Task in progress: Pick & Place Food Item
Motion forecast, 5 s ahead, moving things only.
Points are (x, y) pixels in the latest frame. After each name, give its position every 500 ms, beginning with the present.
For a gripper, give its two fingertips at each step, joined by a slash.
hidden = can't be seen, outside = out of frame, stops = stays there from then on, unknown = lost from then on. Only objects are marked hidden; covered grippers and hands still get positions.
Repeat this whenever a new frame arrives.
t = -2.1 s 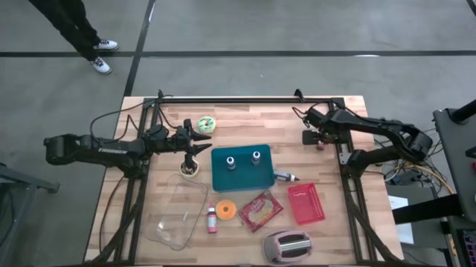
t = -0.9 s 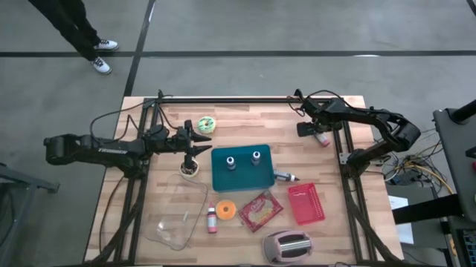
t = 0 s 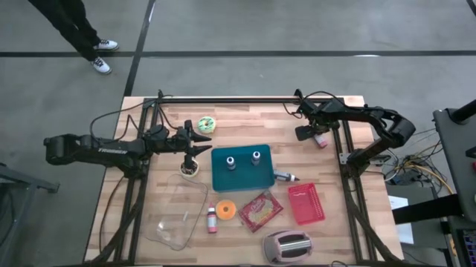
pink paint bottle with white cap: (319, 139) (314, 136) (307, 132) (289, 124) (272, 116) (262, 115) (257, 118) (255, 124) (251, 125) stops
robot's left gripper: (212, 140)/(212, 147) (212, 140)/(212, 147) (212, 140)/(212, 147) (212, 140)/(212, 147) (211, 137)/(212, 144) (210, 133)/(210, 140) (226, 134)/(225, 142) (237, 125)/(235, 139) (240, 124)/(238, 139) (253, 124)/(251, 138) (257, 122)/(254, 136)
robot's right gripper: (310, 134)/(316, 133) (309, 133)/(314, 131) (298, 128)/(303, 126) (276, 116)/(280, 113) (262, 110)/(266, 107) (253, 117)/(255, 113) (252, 121)/(254, 115) (250, 126)/(251, 120) (247, 126)/(248, 119) stops

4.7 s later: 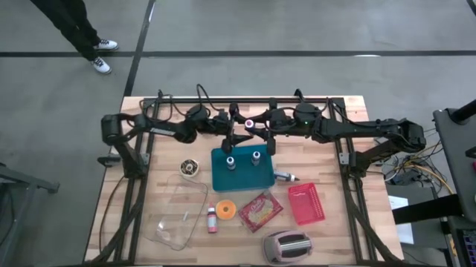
pink paint bottle with white cap: (250, 125) (250, 125) (250, 124) (250, 124) (249, 124) (242, 126) (223, 135) (217, 143) stops
robot's left gripper: (255, 123)/(253, 137) (257, 122)/(254, 136) (256, 125)/(255, 132) (256, 126)/(255, 131) (256, 127)/(255, 131) (249, 128)/(249, 132) (227, 137)/(226, 142) (222, 147)/(222, 151) stops
robot's right gripper: (245, 127)/(246, 120) (245, 126)/(246, 120) (245, 126)/(246, 120) (245, 128)/(246, 120) (248, 124)/(250, 114) (261, 125)/(262, 116) (264, 130)/(266, 121) (255, 134)/(256, 125) (239, 136)/(241, 127) (226, 141)/(227, 132) (221, 144)/(222, 133)

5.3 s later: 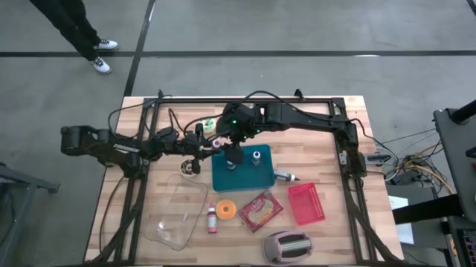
robot's left gripper: (221, 147)/(221, 151) (221, 147)/(221, 151) (221, 147)/(221, 151) (221, 147)/(221, 151) (221, 147)/(221, 151) (221, 147)/(221, 151) (221, 147)/(220, 154) (217, 148)/(215, 160) (203, 145)/(202, 157) (200, 148)/(199, 160) (199, 148)/(197, 160)
robot's right gripper: (220, 148)/(221, 135) (218, 150)/(219, 138) (215, 152)/(216, 140) (215, 151)/(216, 142) (215, 150)/(215, 144) (215, 149)/(215, 143) (216, 150)/(215, 144) (217, 151)/(217, 145) (221, 145)/(221, 139) (234, 149)/(235, 143) (237, 155)/(238, 150)

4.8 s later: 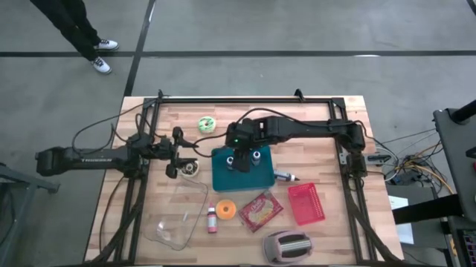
robot's left gripper: (199, 147)/(197, 160) (198, 148)/(197, 160) (198, 148)/(197, 160) (198, 148)/(197, 160) (198, 147)/(197, 160) (198, 148)/(197, 160) (198, 148)/(197, 160) (199, 148)/(197, 160) (199, 149)/(197, 160) (199, 144)/(198, 156) (198, 138)/(199, 149)
robot's right gripper: (235, 152)/(237, 146) (237, 157)/(239, 152) (238, 156)/(240, 151) (237, 157)/(239, 152) (237, 160)/(238, 156) (237, 161)/(239, 154) (234, 160)/(237, 152) (230, 151)/(233, 142) (228, 141)/(229, 130) (260, 138)/(261, 127) (271, 141)/(273, 131)

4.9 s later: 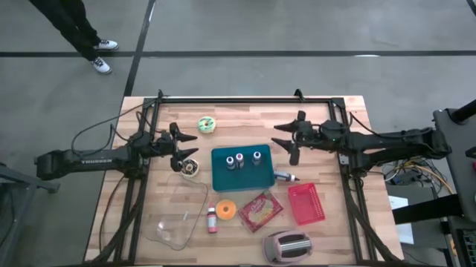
robot's left gripper: (198, 138)/(199, 149) (198, 139)/(199, 150) (204, 138)/(206, 148) (207, 130)/(211, 140) (209, 129)/(213, 138) (206, 126)/(212, 134) (209, 124)/(214, 132) (207, 122)/(212, 129) (208, 125)/(214, 133) stops
robot's right gripper: (271, 139)/(273, 129) (274, 145)/(275, 134) (285, 147)/(286, 136) (289, 148)/(290, 137) stops

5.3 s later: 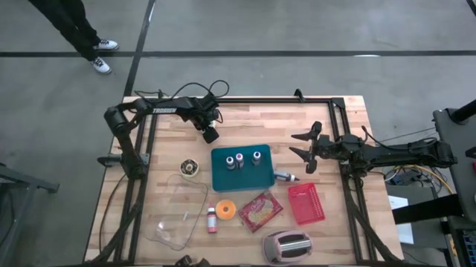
green frosted donut: (207, 125) (207, 125) (207, 124) (210, 119) (213, 112) (213, 120) (205, 128) (205, 133) (209, 134) (218, 137) (222, 144)
robot's left gripper: (206, 127)/(211, 135) (208, 126)/(211, 132) (209, 128)/(210, 129) (211, 125)/(211, 125) (215, 117)/(215, 117) (216, 126)/(216, 127) (207, 135)/(207, 135) (206, 140)/(206, 140) (209, 141)/(209, 142) (218, 144)/(217, 144) (221, 150)/(221, 150)

